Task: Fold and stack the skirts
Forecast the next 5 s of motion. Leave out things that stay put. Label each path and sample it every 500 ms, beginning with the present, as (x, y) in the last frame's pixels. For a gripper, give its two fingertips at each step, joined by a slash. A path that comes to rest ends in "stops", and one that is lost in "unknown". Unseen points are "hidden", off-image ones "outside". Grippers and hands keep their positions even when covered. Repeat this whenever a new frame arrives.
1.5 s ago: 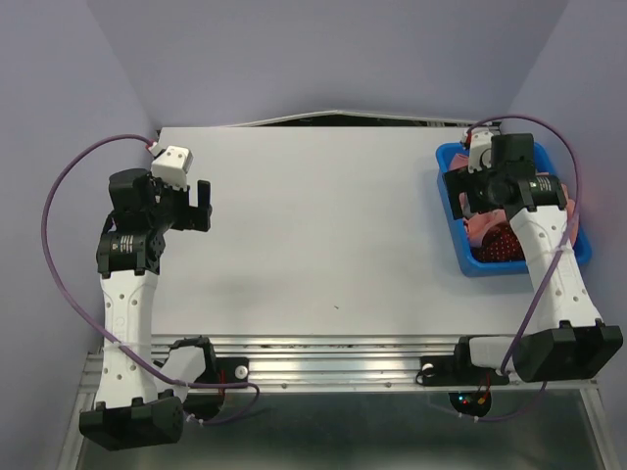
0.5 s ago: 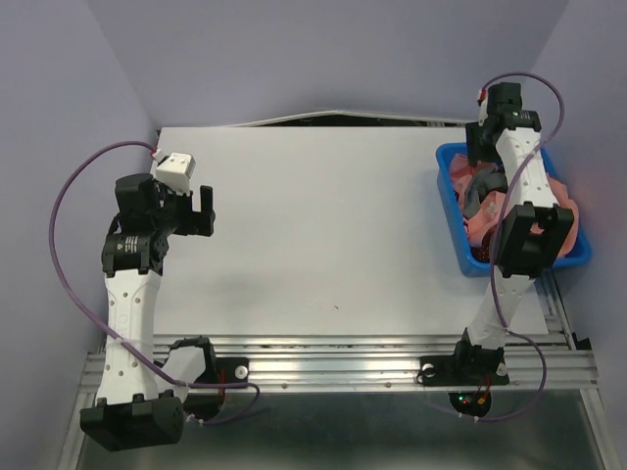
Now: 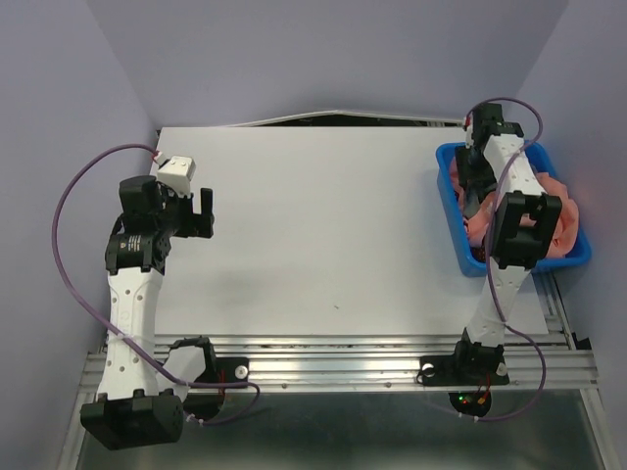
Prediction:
grey pleated skirt: (493, 192) (502, 169) (510, 146) (519, 122) (448, 106) (350, 238) (338, 249) (336, 250) (335, 249) (331, 246) (329, 246)
robot's left gripper: (178, 212)/(213, 217) (178, 213)/(213, 217) (177, 209)/(212, 212) (176, 199)/(212, 203) (175, 184)/(212, 187) (182, 180)/(218, 188) (206, 210)/(235, 226) (258, 218)/(274, 245) (295, 211)/(301, 228) (264, 214)/(264, 214) (262, 225)/(262, 225)
robot's right gripper: (470, 189)/(488, 186) (486, 187)/(486, 187) (546, 117)/(546, 117) (550, 43)/(550, 43) outside (324, 174)/(324, 174) (301, 216)/(321, 203) (383, 221)/(401, 211) (403, 235)/(420, 218) (402, 238)/(410, 214) (370, 244)/(372, 226)

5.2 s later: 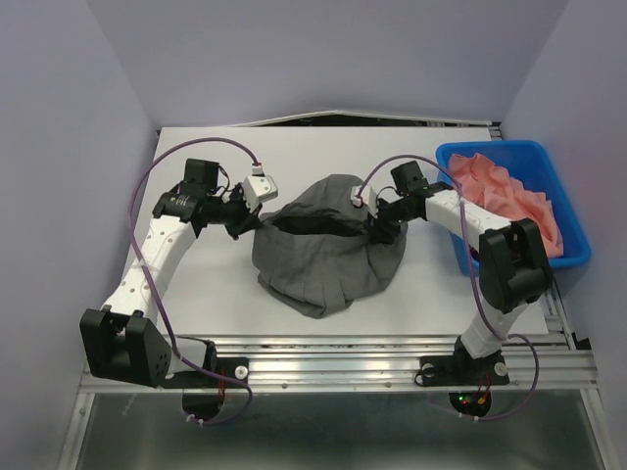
grey pleated skirt: (328, 246) (322, 213) (316, 180) (311, 188) (298, 215) (298, 145) (316, 215) (304, 189) (302, 203) (311, 249) (306, 244)
robot's left gripper: (262, 225)/(262, 225) (244, 205)/(244, 205) (229, 143)/(229, 143) (221, 150)/(221, 150) (222, 140)/(222, 140) (204, 135)/(204, 135) (211, 163)/(211, 163) (214, 149)/(214, 149) (205, 182)/(205, 182) (220, 187)/(220, 187) (239, 173)/(239, 173)
robot's right gripper: (369, 242)/(370, 229) (374, 196)/(374, 196) (402, 110)/(402, 110) (420, 97)/(420, 97) (368, 129)/(368, 129) (398, 99)/(398, 99) (401, 121)/(401, 121) (390, 118)/(390, 118) (401, 136)/(401, 136) (379, 167)/(379, 167) (366, 178)/(376, 169)

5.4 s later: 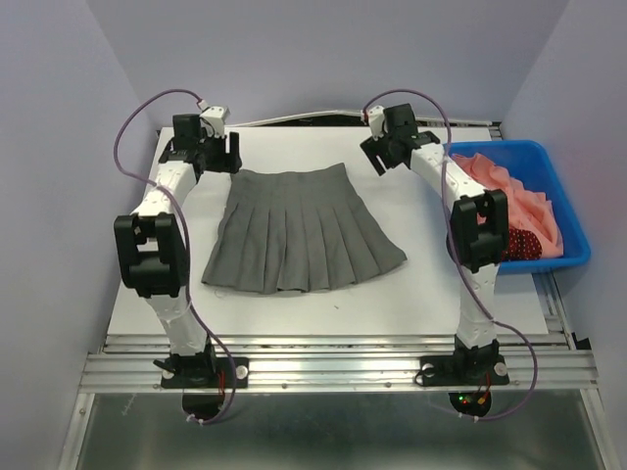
grey pleated skirt: (298, 233) (298, 233) (293, 239) (326, 246) (338, 248) (330, 253) (322, 262) (323, 270) stops
robot's left gripper: (220, 160)/(242, 164) (227, 215)/(240, 218) (254, 228)/(257, 229) (309, 206)/(315, 211) (278, 204)/(287, 212) (282, 252)/(288, 257) (265, 248)/(269, 252) (263, 231)/(271, 243) (259, 159)/(272, 167) (266, 190)/(277, 195) (269, 198)/(269, 198)
robot's right gripper: (378, 167)/(396, 153) (388, 247)/(393, 242) (364, 303)/(366, 300) (363, 248)/(367, 243) (388, 251)/(391, 247) (378, 294)/(381, 289) (356, 295)/(359, 290) (373, 184)/(389, 172) (376, 200)/(389, 189) (380, 214)/(388, 206) (381, 208)/(395, 195)

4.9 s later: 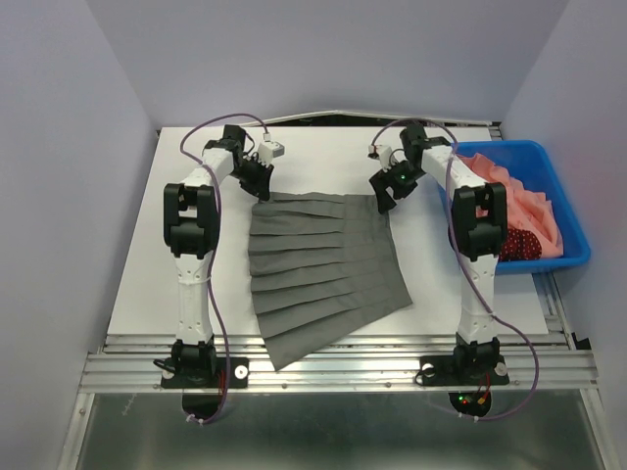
grey pleated skirt: (323, 270) (323, 270) (321, 270) (310, 218) (307, 224) (309, 234) (312, 244) (313, 252) (312, 252) (312, 249) (313, 238)
robot's left gripper: (269, 198)/(270, 198) (267, 197)/(267, 198) (264, 190)/(264, 190) (255, 137)/(256, 138) (246, 168)/(247, 169) (263, 273)/(267, 281) (266, 247)/(274, 265) (328, 220)/(339, 243) (359, 225)/(366, 237) (358, 224)/(358, 224) (353, 198)/(353, 198)
robot's right gripper: (380, 211)/(394, 199) (373, 203)/(385, 191) (372, 200)/(372, 200) (374, 159)/(374, 158) (382, 176)/(383, 175) (384, 252)/(384, 251) (381, 232)/(382, 231) (376, 227)/(377, 226) (376, 225)/(377, 224) (376, 232)/(391, 222) (377, 234)/(390, 230)

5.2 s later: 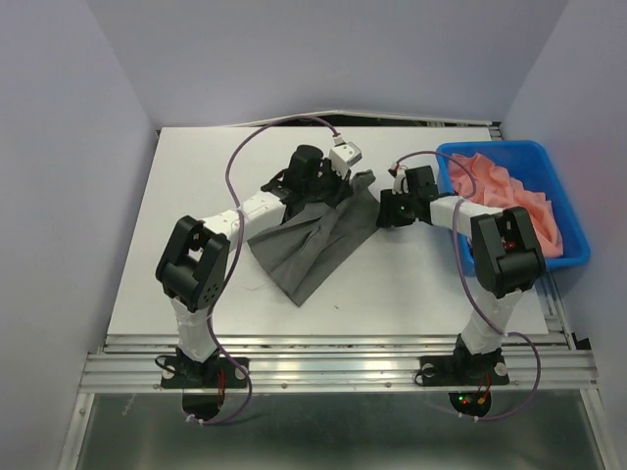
grey pleated skirt: (313, 234) (314, 232) (311, 232) (308, 239) (305, 241) (305, 242) (304, 243) (303, 245) stops
robot's left gripper: (352, 191)/(352, 191) (346, 190)/(346, 190) (327, 173)/(327, 173) (358, 209)/(358, 209) (358, 228)/(359, 230) (360, 235)/(364, 244) (299, 245)/(308, 265) (274, 273)/(279, 284) (267, 278)/(267, 278) (273, 266)/(280, 285) (333, 210)/(346, 229)
robot's right gripper: (379, 224)/(390, 223) (380, 219)/(392, 222) (379, 229)/(379, 229) (379, 235)/(379, 235) (378, 242)/(378, 242) (378, 244)/(380, 245) (381, 249)/(386, 251) (383, 248)/(383, 248) (383, 247)/(383, 247) (382, 245)/(391, 248) (383, 237)/(389, 238)

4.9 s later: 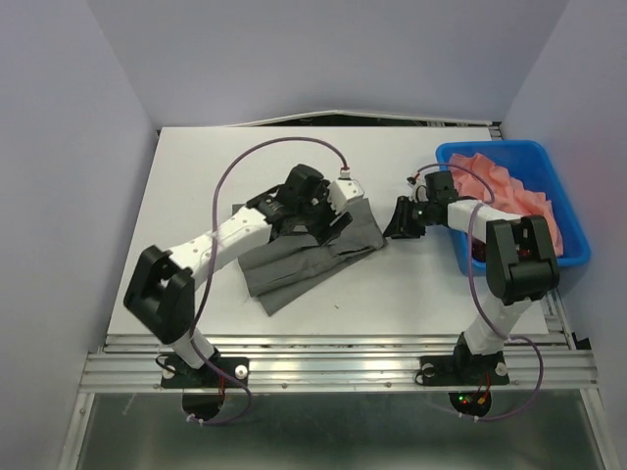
grey pleated skirt: (301, 247) (293, 250) (287, 227) (284, 203) stops
robot's left gripper: (326, 215)/(338, 235) (321, 234)/(331, 245) (305, 218)/(314, 227) (289, 195)/(306, 222) (316, 218)/(320, 249) (328, 215)/(328, 245) stops
robot's right gripper: (384, 235)/(391, 236) (374, 249)/(374, 249) (345, 281)/(345, 281) (364, 228)/(379, 223) (363, 234)/(381, 229) (358, 227)/(375, 224) (359, 212)/(375, 214) (368, 207)/(383, 213) (366, 212)/(380, 218) (370, 228)/(370, 228) (360, 225)/(360, 225)

